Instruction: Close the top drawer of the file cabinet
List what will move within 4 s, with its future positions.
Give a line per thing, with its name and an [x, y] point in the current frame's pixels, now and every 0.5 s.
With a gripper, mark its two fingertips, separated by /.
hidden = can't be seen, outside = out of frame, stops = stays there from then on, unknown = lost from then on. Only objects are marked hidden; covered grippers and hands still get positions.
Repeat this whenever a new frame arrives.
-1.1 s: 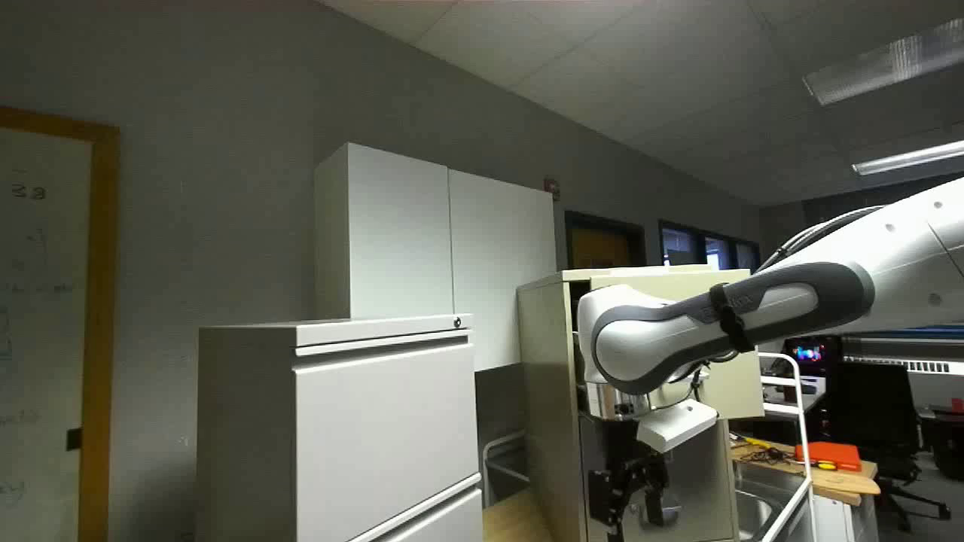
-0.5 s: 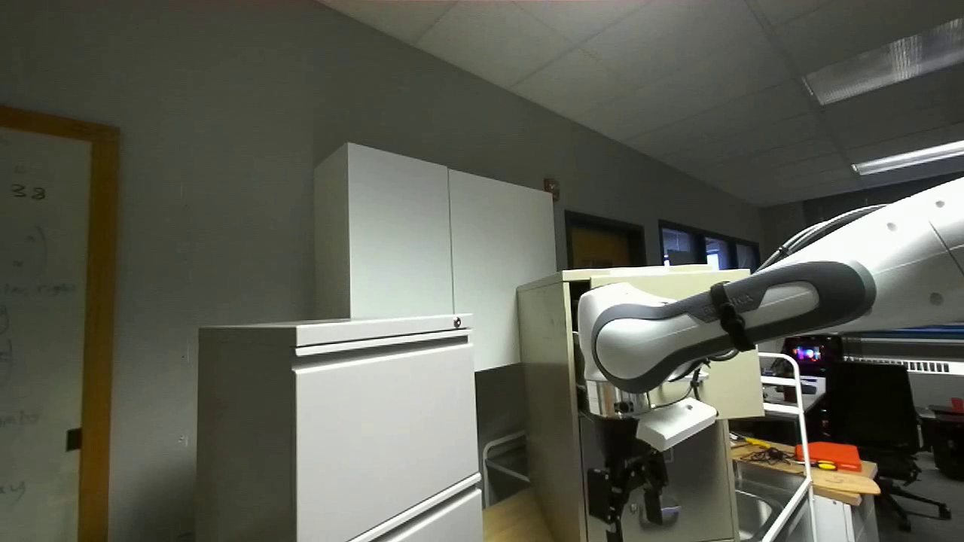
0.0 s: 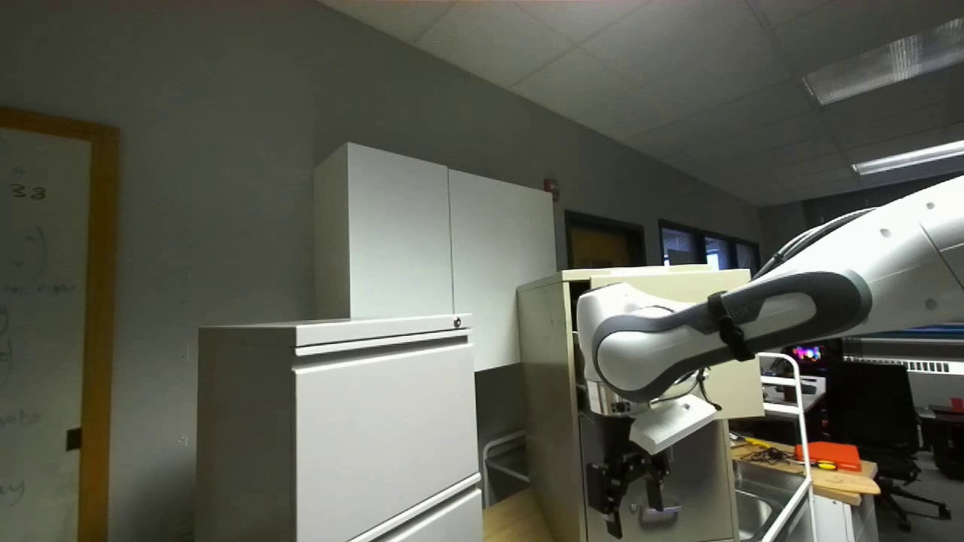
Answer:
beige file cabinet drawer: [670, 349] [670, 349] [670, 349] [670, 349] [669, 349] [662, 346] [657, 345] [651, 343] [646, 342]
gripper: [655, 507]/[616, 532] [643, 472]/[623, 480] [632, 430]/[631, 430] [631, 377]/[630, 377] [625, 365]/[625, 365] [619, 364]/[619, 364] [610, 361]/[610, 361] [607, 359]/[606, 359] [601, 357]/[601, 357]

